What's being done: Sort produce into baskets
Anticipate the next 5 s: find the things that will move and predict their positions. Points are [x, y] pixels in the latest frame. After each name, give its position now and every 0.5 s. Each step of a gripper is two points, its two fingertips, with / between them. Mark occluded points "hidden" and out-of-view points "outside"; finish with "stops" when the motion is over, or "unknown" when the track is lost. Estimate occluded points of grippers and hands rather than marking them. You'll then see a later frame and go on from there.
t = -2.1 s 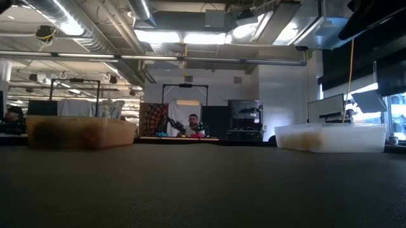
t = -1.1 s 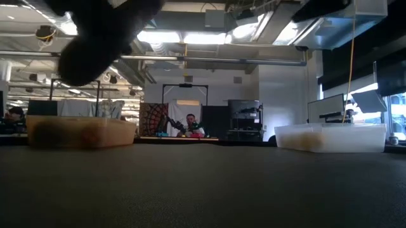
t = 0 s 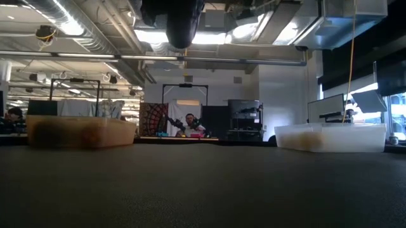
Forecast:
dark purple eggplant: [183, 18] [184, 16] [225, 24] [267, 31] hidden hidden hidden hidden hidden hidden hidden
left gripper: [197, 13]/[171, 10] [198, 11]/[171, 9] [174, 29]/[157, 19] [150, 47]/[144, 30] [150, 51]/[146, 33] [151, 51]/[147, 33] [151, 51]/[147, 33] [151, 50]/[147, 32] [143, 42]/[137, 27] [119, 19]/[109, 13] outside
right gripper: outside outside outside [259, 6]/[279, 4] [337, 3]/[363, 11] outside outside outside [363, 24]/[374, 12] [329, 35]/[336, 4] [314, 44]/[319, 7]

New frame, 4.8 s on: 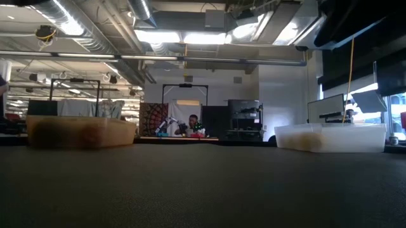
yellow-brown potato: hidden hidden hidden hidden hidden hidden hidden [13, 48] [167, 24] [204, 7] hidden
left gripper: outside outside outside outside outside outside outside [48, 30]/[3, 28] [178, 10]/[155, 8] outside outside
right gripper: [315, 44]/[320, 8] [313, 44]/[317, 5] [312, 44]/[316, 4] [310, 43]/[315, 4] [311, 43]/[315, 4] [311, 43]/[315, 4] [312, 43]/[316, 4] [294, 44]/[310, 6] [263, 24]/[274, 3] outside outside

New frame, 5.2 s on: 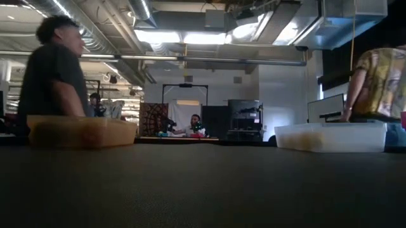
yellow-brown potato: hidden [229, 2] [277, 26] [307, 66] [320, 105] [328, 128] [330, 136] stops
left gripper: outside outside [184, 34]/[192, 14] [184, 34]/[192, 14] [185, 34]/[192, 15] [185, 34]/[192, 15] [186, 33]/[192, 18] [189, 30]/[192, 24] [165, 16]/[170, 7] [128, 25]/[153, 5] [101, 42]/[127, 17]
right gripper: outside [225, 14]/[236, 1] [270, 31]/[283, 24] [299, 71]/[312, 67] [312, 112]/[326, 107] [318, 130]/[331, 126] [309, 118]/[319, 115] [292, 89]/[299, 90] [287, 50]/[295, 51] [296, 36]/[315, 49] [313, 38]/[329, 61]

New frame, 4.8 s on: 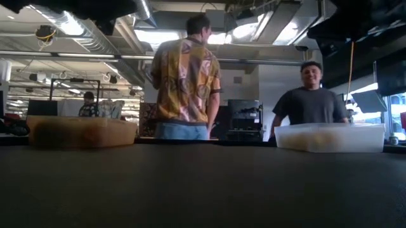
left gripper: [109, 35]/[136, 11] [89, 53]/[114, 25] [77, 63]/[101, 32] [76, 70]/[101, 43] [78, 76]/[104, 50] stops
right gripper: [307, 34]/[325, 54] [322, 44]/[334, 71] [324, 54]/[339, 85] [321, 72]/[328, 63] [319, 80]/[324, 54] [319, 80]/[327, 54] [318, 81]/[326, 53] stops

